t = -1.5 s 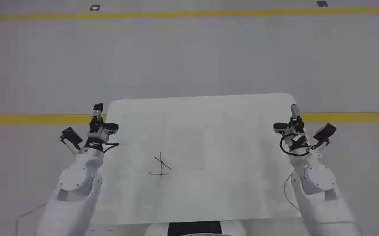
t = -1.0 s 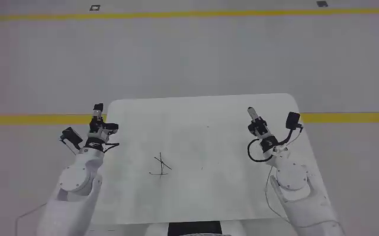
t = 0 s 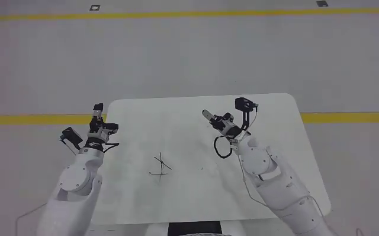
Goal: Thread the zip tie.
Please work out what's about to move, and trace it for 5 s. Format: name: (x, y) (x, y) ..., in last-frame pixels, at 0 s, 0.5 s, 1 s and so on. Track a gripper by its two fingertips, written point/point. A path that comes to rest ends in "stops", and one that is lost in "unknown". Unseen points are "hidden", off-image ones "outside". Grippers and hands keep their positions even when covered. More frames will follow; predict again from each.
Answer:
robot's right gripper: (202, 111)/(224, 118) (198, 116)/(222, 121) (168, 129)/(196, 123) (161, 141)/(189, 131) (151, 164)/(174, 142) (149, 171)/(172, 148) (144, 181)/(166, 156) (143, 184)/(165, 159) (141, 185)/(163, 160) (145, 184)/(167, 159) (158, 170)/(159, 168)

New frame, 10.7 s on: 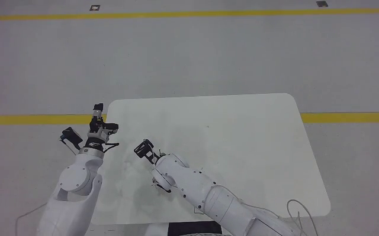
robot's right gripper: (156, 166)/(164, 159) (157, 166)/(164, 159) (155, 166)/(162, 160) (157, 164)/(161, 160) (159, 163)/(163, 160) (158, 163)/(162, 159) (157, 163)/(162, 159) (158, 162)/(162, 159) (160, 161)/(161, 160) (158, 162)/(158, 162) (151, 163)/(151, 163)

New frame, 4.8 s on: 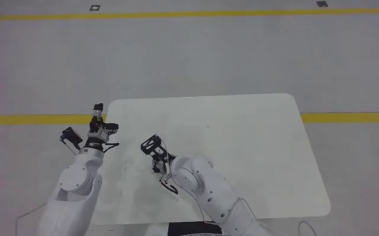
black zip tie: (158, 165) (155, 164) (160, 146) (161, 139) (162, 131) (162, 123) (161, 119) (161, 118) (160, 117) stops
robot's left gripper: (113, 125)/(99, 104) (113, 125)/(99, 104) (112, 118)/(103, 102) (116, 120)/(108, 105) (117, 123)/(127, 117) (124, 126)/(137, 122) (132, 127)/(153, 131) (138, 128)/(160, 134) (139, 128)/(162, 134) (139, 127)/(161, 131) (139, 126)/(157, 128)
robot's right gripper: (153, 162)/(153, 161) (151, 164)/(151, 163) (157, 144)/(158, 144) (158, 138)/(159, 138) (159, 128)/(160, 128) (161, 122)/(161, 122) (161, 114)/(161, 114) (160, 115)/(160, 115) (157, 114)/(157, 114) (158, 114)/(158, 114) (160, 110)/(160, 111)

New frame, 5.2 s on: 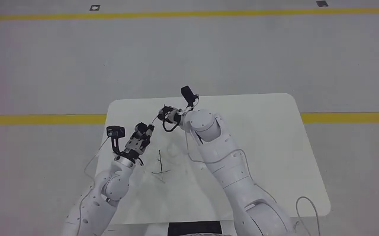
black zip tie: (158, 115) (156, 117) (154, 119) (152, 121) (153, 122) (153, 124) (152, 127) (152, 134) (153, 142) (155, 145) (154, 144)
robot's left gripper: (145, 125)/(154, 126) (148, 125)/(154, 126) (148, 125)/(155, 127) (152, 127)/(152, 127) (151, 127)/(151, 127) (156, 130)/(156, 130) (153, 130)/(153, 130) (146, 143)/(146, 143) (150, 146)/(150, 146) (151, 151)/(151, 151) (148, 149)/(148, 149)
robot's right gripper: (158, 111)/(159, 111) (156, 113)/(156, 113) (153, 116)/(154, 117) (152, 118)/(152, 118) (149, 110)/(162, 122) (156, 110)/(174, 125) (160, 109)/(176, 126) (161, 128)/(169, 145) (164, 126)/(168, 146) (164, 127)/(168, 146) (166, 130)/(167, 146)

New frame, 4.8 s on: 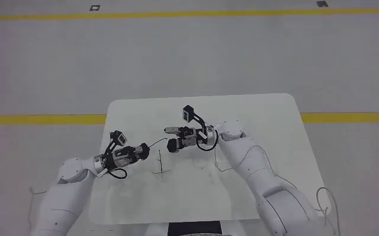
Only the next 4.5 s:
robot's left gripper: (149, 148)/(149, 148) (149, 150)/(149, 150) (149, 150)/(148, 150) (149, 149)/(149, 149) (149, 148)/(149, 148) (151, 155)/(142, 141) (156, 161)/(144, 143) (158, 159)/(144, 142) (157, 149)/(151, 141) (158, 148)/(154, 142)
robot's right gripper: (166, 128)/(168, 147) (164, 136)/(164, 141) (163, 137)/(164, 141) (163, 138)/(163, 140) (164, 138)/(164, 138) (164, 135)/(164, 136) (160, 137)/(160, 137) (157, 139)/(157, 139) (156, 145)/(156, 145) (156, 146)/(156, 147)

